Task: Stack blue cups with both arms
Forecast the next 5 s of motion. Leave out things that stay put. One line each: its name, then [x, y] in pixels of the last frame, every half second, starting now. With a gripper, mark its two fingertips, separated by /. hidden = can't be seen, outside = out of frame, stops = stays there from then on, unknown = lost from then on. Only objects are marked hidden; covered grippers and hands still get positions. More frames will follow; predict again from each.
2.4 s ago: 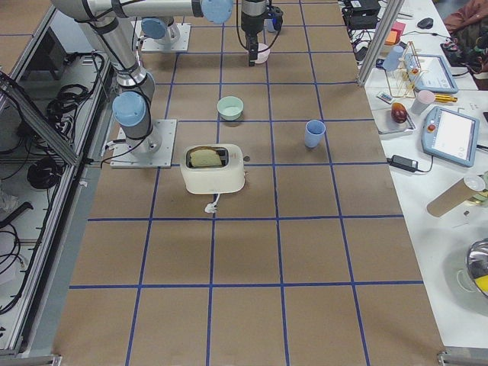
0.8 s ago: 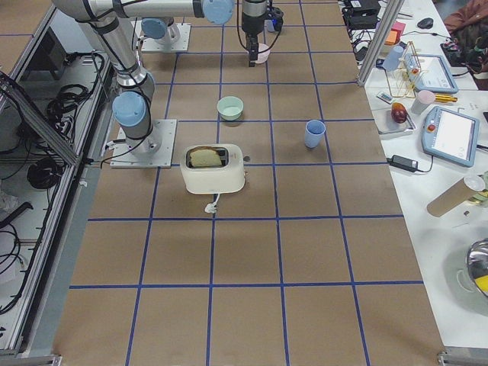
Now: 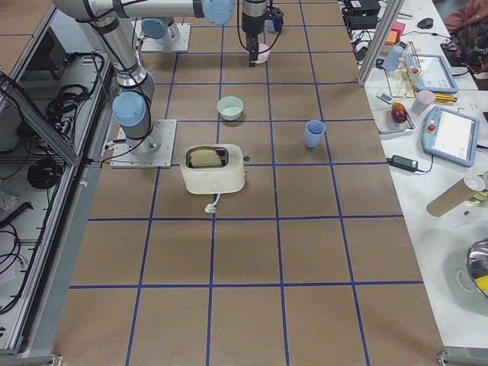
blue cup: [271, 22] [271, 22] [271, 22] [271, 22] [271, 22] [271, 22] [275, 19] [279, 15] [285, 16] [293, 37] [299, 52]
robot's left gripper: outside outside outside outside/[279, 9] [278, 9]/[278, 19] [276, 13]/[276, 22] [275, 16]/[275, 21] [277, 15]/[277, 15] [286, 15]/[286, 15] [297, 33]/[297, 33] [300, 56]/[300, 56]
robot's right gripper: [250, 51]/[252, 67] [250, 51]/[252, 67] [250, 51]/[252, 67] [250, 51]/[252, 67] [250, 51]/[252, 67] [250, 51]/[252, 67] [256, 56]/[258, 71] [277, 80]/[278, 97] [301, 100]/[304, 117] [317, 119]/[324, 136] [316, 129]/[322, 145]

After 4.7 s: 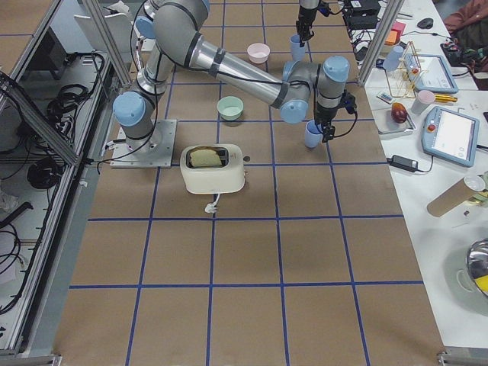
blue cup: [314, 133] [314, 134] [314, 134] [313, 135] [316, 124] [313, 101] [309, 75] [305, 50] [306, 53] [307, 55] [307, 57]
blue cup: [297, 47] [300, 56] [303, 64] [306, 73] hidden hidden hidden [307, 74] stops
robot's left gripper: [301, 43]/[301, 44] [299, 62]/[300, 63] [304, 67]/[305, 68] [305, 69]/[306, 70] [302, 44]/[309, 52] outside/[282, 9] outside outside outside stops
robot's right gripper: [318, 124]/[324, 141] [314, 131]/[321, 148] [312, 135]/[318, 151] [315, 142]/[316, 146] [319, 136]/[319, 136] [318, 103]/[318, 103] [308, 69]/[308, 70] [304, 57]/[304, 58] [308, 58]/[308, 59] stops

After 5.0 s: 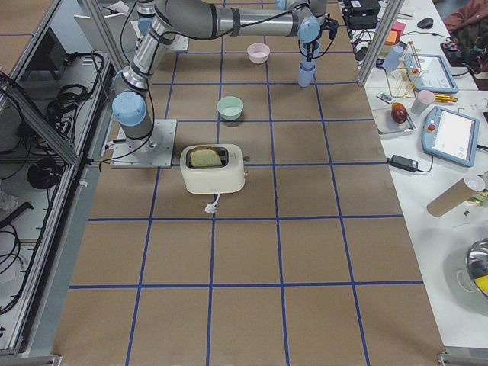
robot's right gripper: [309, 61]/[309, 61] [308, 62]/[308, 63] [309, 58]/[308, 66] [311, 49]/[309, 62] [301, 42]/[299, 56] [277, 43]/[277, 57] [268, 49]/[267, 63] [268, 50]/[267, 64] [266, 50]/[265, 64] [264, 52]/[263, 66] [268, 48]/[268, 64]

